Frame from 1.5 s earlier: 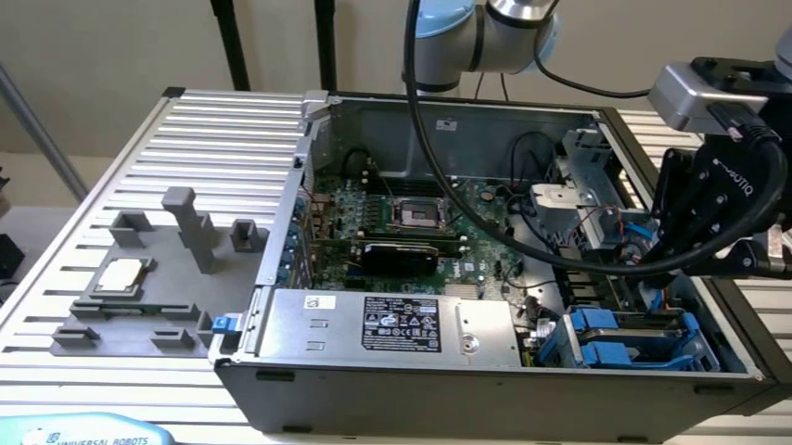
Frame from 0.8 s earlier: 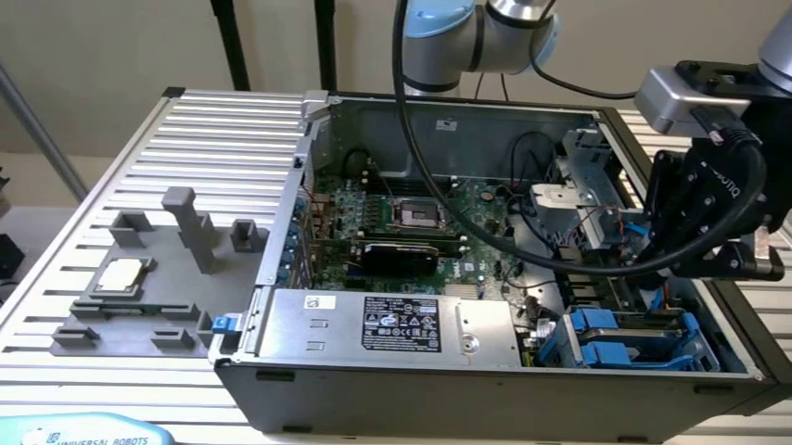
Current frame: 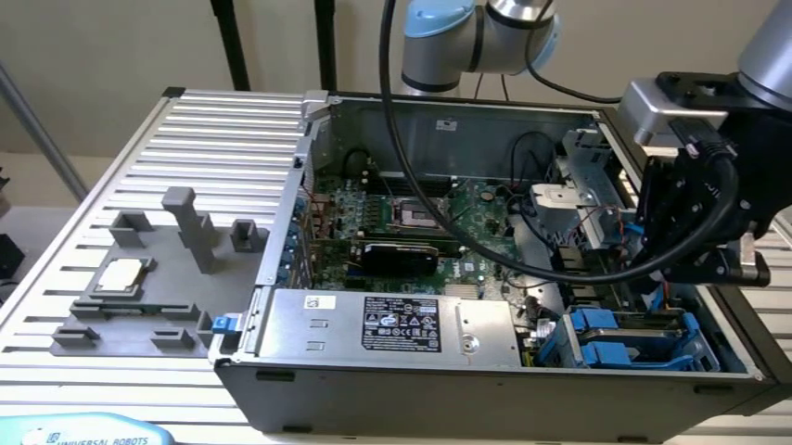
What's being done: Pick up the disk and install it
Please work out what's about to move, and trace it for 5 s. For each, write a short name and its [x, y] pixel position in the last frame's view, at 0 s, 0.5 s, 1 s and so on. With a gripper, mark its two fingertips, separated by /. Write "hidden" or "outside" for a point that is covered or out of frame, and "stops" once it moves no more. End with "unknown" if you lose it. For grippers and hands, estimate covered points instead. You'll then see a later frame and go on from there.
gripper: [637, 280]/[640, 286] [635, 285]/[638, 291] [634, 290]/[636, 296] [631, 295]/[634, 301] [633, 300]/[636, 307] stops

